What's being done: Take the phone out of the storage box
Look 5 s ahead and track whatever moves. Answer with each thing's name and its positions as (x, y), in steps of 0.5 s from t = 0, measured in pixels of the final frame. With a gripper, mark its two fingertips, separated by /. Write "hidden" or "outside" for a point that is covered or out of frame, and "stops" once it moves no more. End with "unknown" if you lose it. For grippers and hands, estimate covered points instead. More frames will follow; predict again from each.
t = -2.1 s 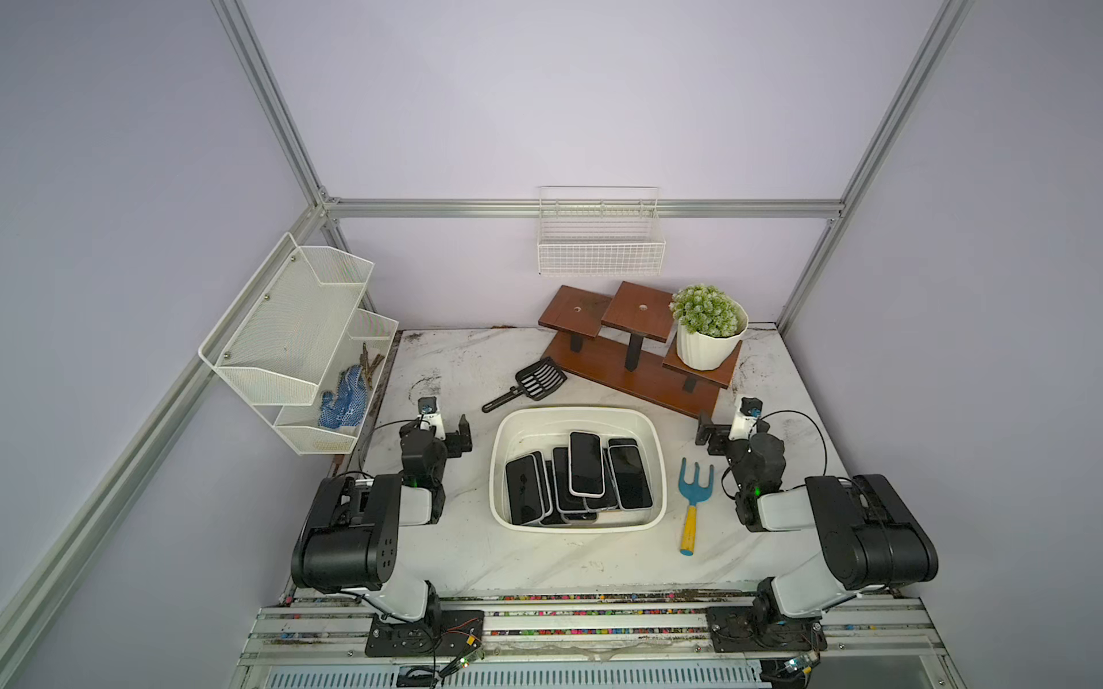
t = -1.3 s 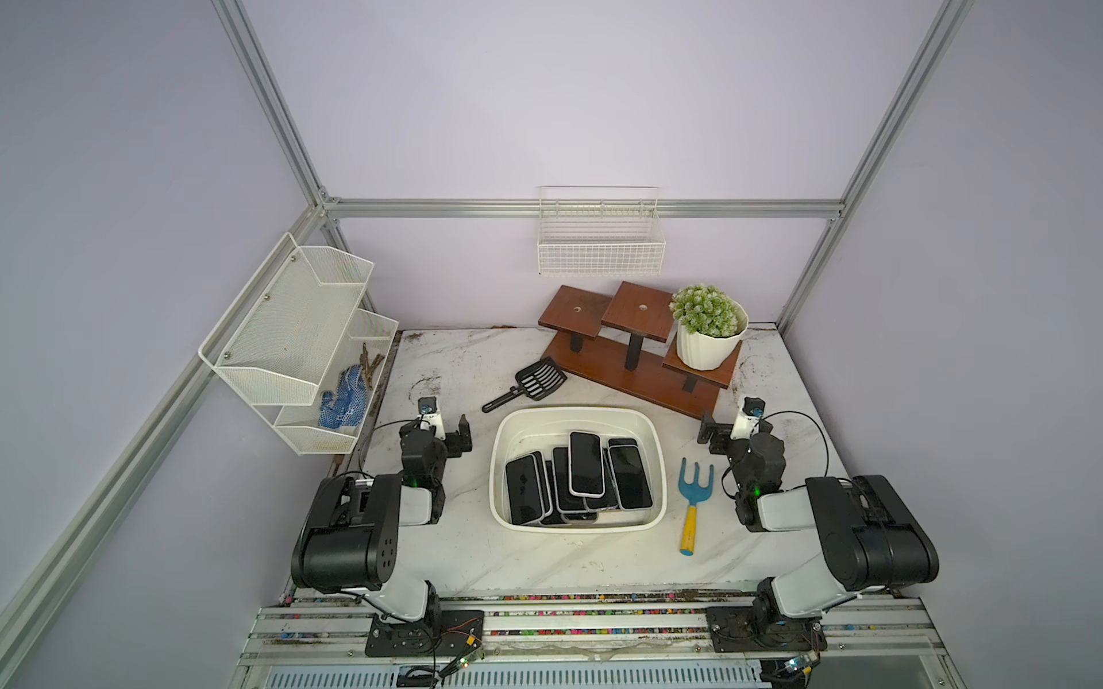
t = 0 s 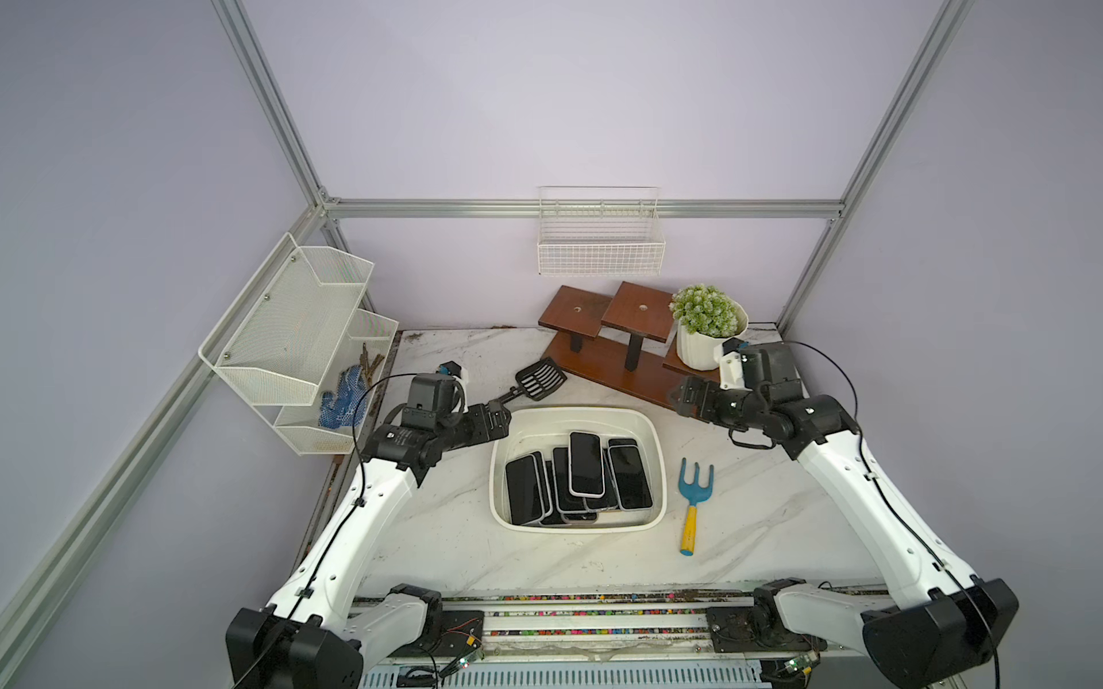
phone in white case: (586, 463) (586, 463) (586, 463) (586, 463) (586, 463) (587, 463) (589, 463) (589, 463) (592, 454) (599, 444) (606, 437)
robot's left gripper: (467, 424)/(509, 414) (478, 460)/(519, 447) (480, 469)/(521, 457) (478, 470)/(519, 460) (477, 472)/(519, 463) (478, 473)/(520, 464) (478, 473)/(520, 464) (477, 479)/(519, 469) (478, 478)/(520, 467) (492, 469)/(530, 454) (502, 465)/(537, 449)
robot's right gripper: (668, 394)/(707, 406) (594, 453)/(635, 457) (567, 480)/(609, 482) (563, 474)/(606, 477) (561, 474)/(603, 477) (563, 471)/(606, 474) (568, 470)/(610, 470) (568, 472)/(604, 472) (572, 466)/(607, 466) (580, 453)/(617, 452) (587, 446)/(623, 445)

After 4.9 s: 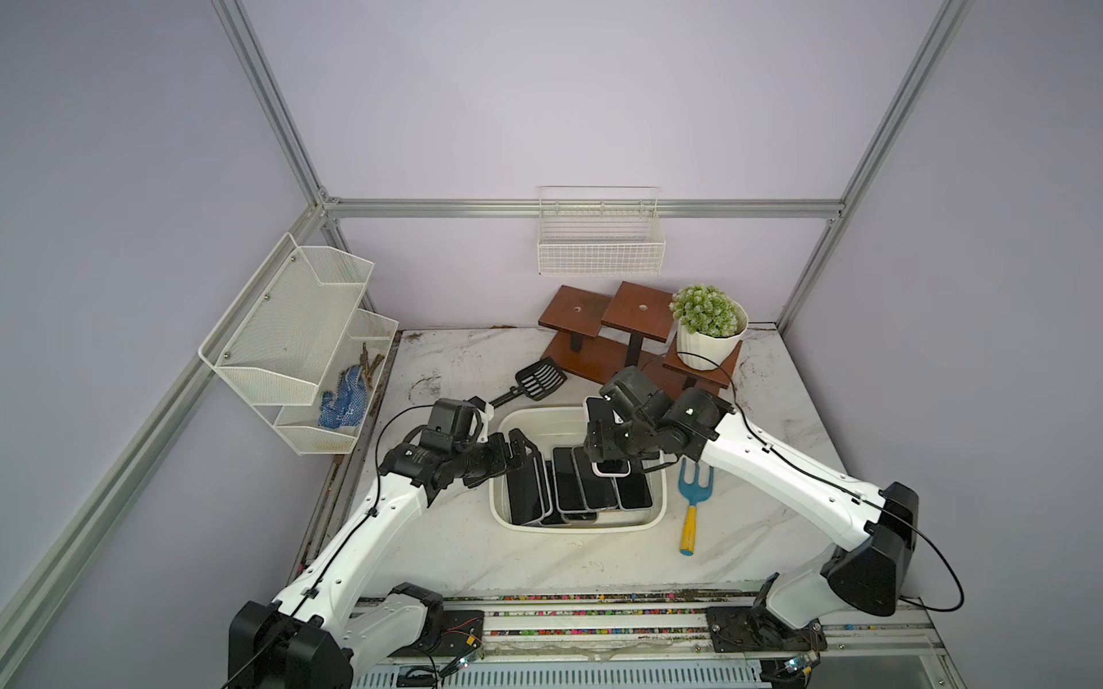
phone in white case: (607, 436) (605, 448) (654, 479) (718, 466) (705, 503) (693, 534) (695, 542) (682, 535) (654, 503) (639, 487) (660, 510)
phone in pale teal case: (631, 477) (631, 477) (631, 477) (631, 477) (631, 477) (631, 477) (631, 477) (629, 471) (606, 447) (589, 431) (589, 431)
white storage box: (577, 469) (577, 469) (577, 469) (577, 469) (577, 469) (578, 469) (579, 469) (578, 458) (556, 434) (540, 419) (541, 419)
blue garden fork with yellow handle: (693, 501) (693, 501) (693, 501) (693, 501) (693, 501) hidden hidden hidden hidden hidden (648, 448)
black phone with pale rim: hidden hidden (626, 467) (626, 467) (626, 467) (626, 467) (626, 467) (627, 460) (606, 439) (589, 424) (589, 424)
robot's left gripper: (500, 466)/(537, 450) (516, 453)/(545, 433) (496, 475)/(531, 455) (493, 480)/(530, 462) (488, 487)/(526, 469) (489, 527)/(528, 509) (538, 555)/(576, 545) (555, 551)/(594, 538) (554, 504)/(589, 490) (548, 495)/(583, 482) (544, 493)/(580, 482)
robot's right gripper: (586, 446)/(623, 446) (581, 457)/(617, 456) (633, 493)/(672, 490) (710, 477)/(752, 484) (686, 511)/(726, 516) (674, 546)/(715, 547) (674, 550)/(715, 551) (659, 546)/(698, 547) (630, 508)/(666, 505) (620, 502)/(655, 498) (642, 522)/(678, 519)

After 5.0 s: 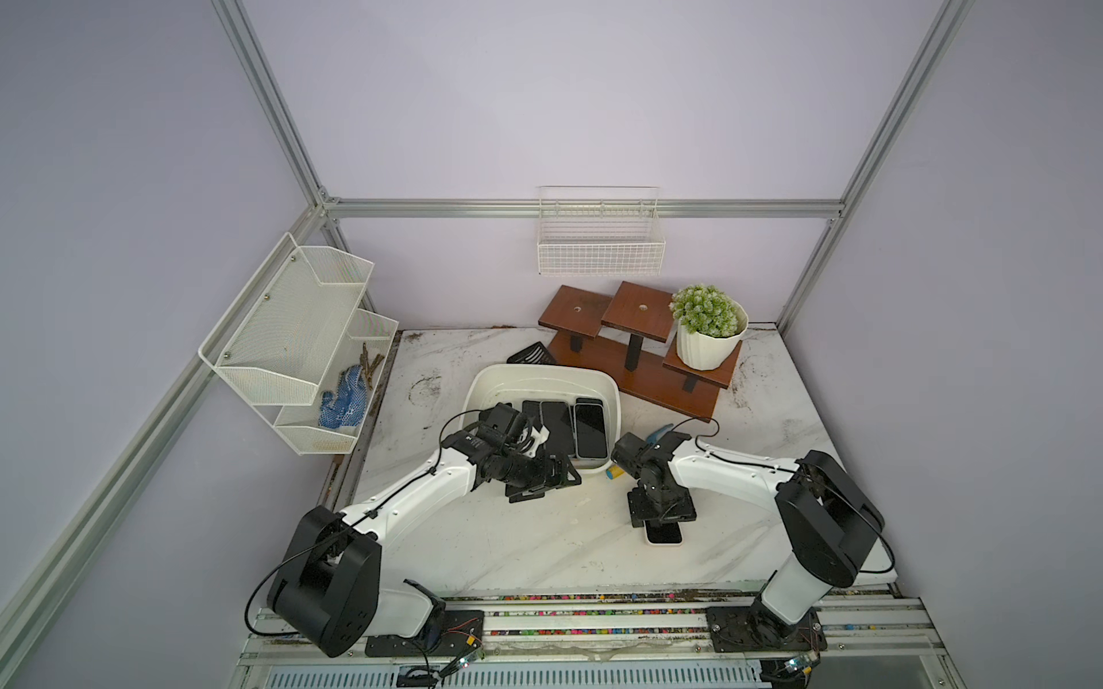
robot's left gripper: (545, 493)/(580, 481) (532, 484)/(567, 471) (524, 457)/(560, 444) (491, 440)/(530, 423) (480, 457)/(520, 440) (478, 466)/(518, 448) stops
robot's right gripper: (642, 523)/(678, 519) (633, 513)/(676, 509) (628, 473)/(676, 473) (559, 417)/(602, 417) (554, 429)/(595, 427) (567, 431)/(607, 428) (572, 425)/(611, 420) (580, 425)/(609, 419) (578, 434)/(612, 426) (584, 438)/(613, 431) (597, 430)/(621, 423)

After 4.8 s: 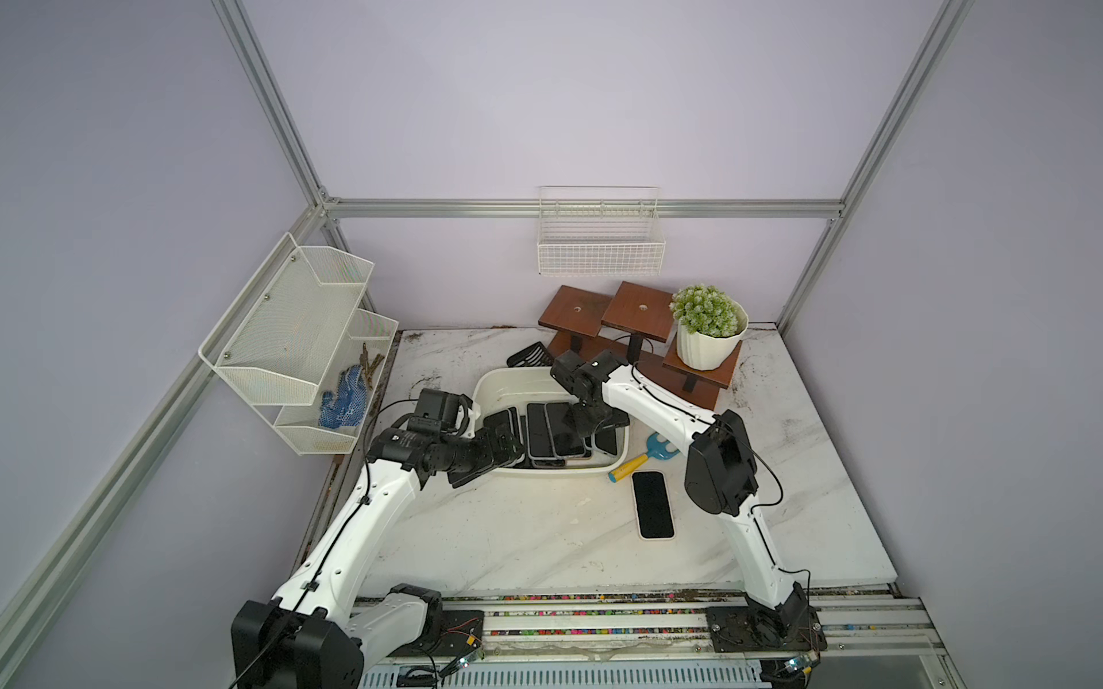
robot's left gripper: (486, 468)/(524, 450) (500, 468)/(536, 450) (553, 459)/(582, 453) (592, 454)/(600, 453) (595, 460)/(603, 458) (595, 459)/(603, 457) (591, 458)/(599, 456) (590, 453)/(598, 451) stops
robot's right gripper: (593, 432)/(620, 424) (598, 429)/(622, 422) (598, 429)/(622, 422) (609, 425)/(633, 418) (612, 435)/(645, 428) (606, 413)/(632, 414) (603, 415)/(625, 415) (595, 421)/(615, 422) (594, 419)/(616, 420) (591, 412)/(620, 413) (590, 408)/(616, 411)

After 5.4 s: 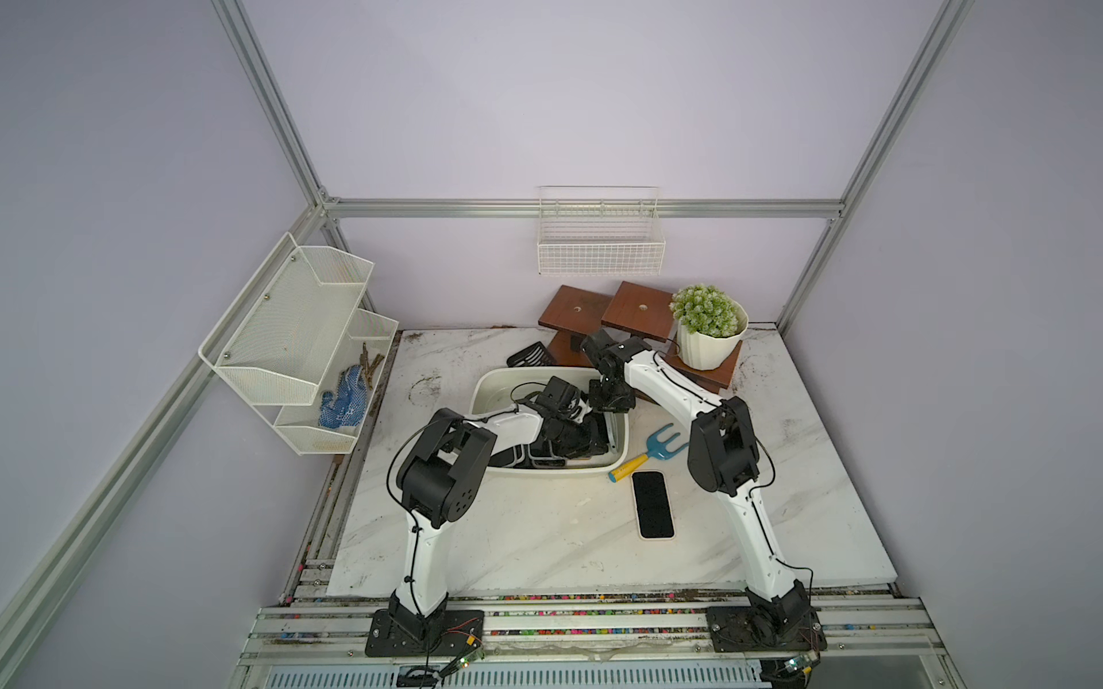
phone in pale teal case: (610, 427) (615, 420) (660, 405) (719, 491) (707, 496) (700, 501) stops
robot's left gripper: (604, 450)/(608, 449) (597, 448)/(602, 446) (560, 418)/(581, 408) (536, 455)/(562, 444) (526, 460)/(554, 449) (521, 464)/(551, 451) (519, 463)/(549, 450) (512, 464)/(543, 451) (507, 465)/(539, 450) (503, 464)/(537, 447) (494, 469)/(529, 452)
robot's right gripper: (601, 410)/(615, 410) (611, 401)/(616, 402) (655, 388)/(661, 388) (714, 468)/(720, 467) (701, 479)/(706, 478) (688, 487)/(699, 482) (675, 494)/(706, 481) (690, 464)/(731, 470) (638, 438)/(674, 447) (568, 416)/(608, 416) (568, 426)/(606, 421)

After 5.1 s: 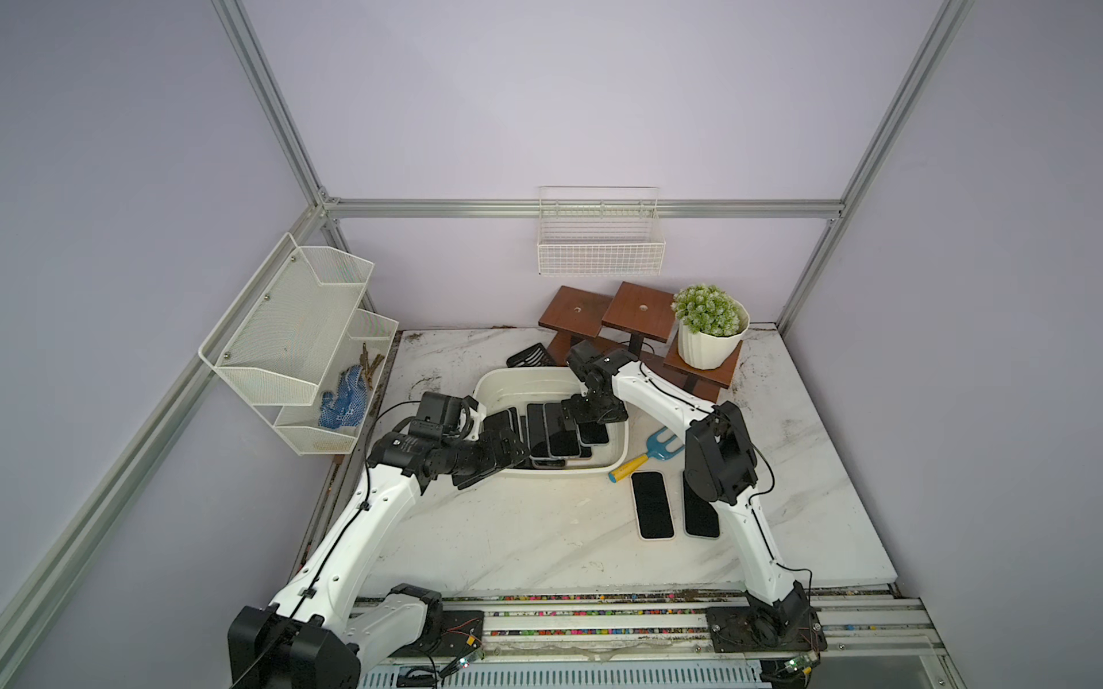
robot's right gripper: (569, 427)/(606, 421) (569, 423)/(607, 418) (563, 428)/(598, 425) (585, 425)/(618, 417) (583, 426)/(616, 417) (554, 434)/(588, 432) (543, 438)/(577, 440) (543, 439)/(576, 443) (537, 445)/(572, 447) (530, 444)/(567, 443) (543, 445)/(573, 438)

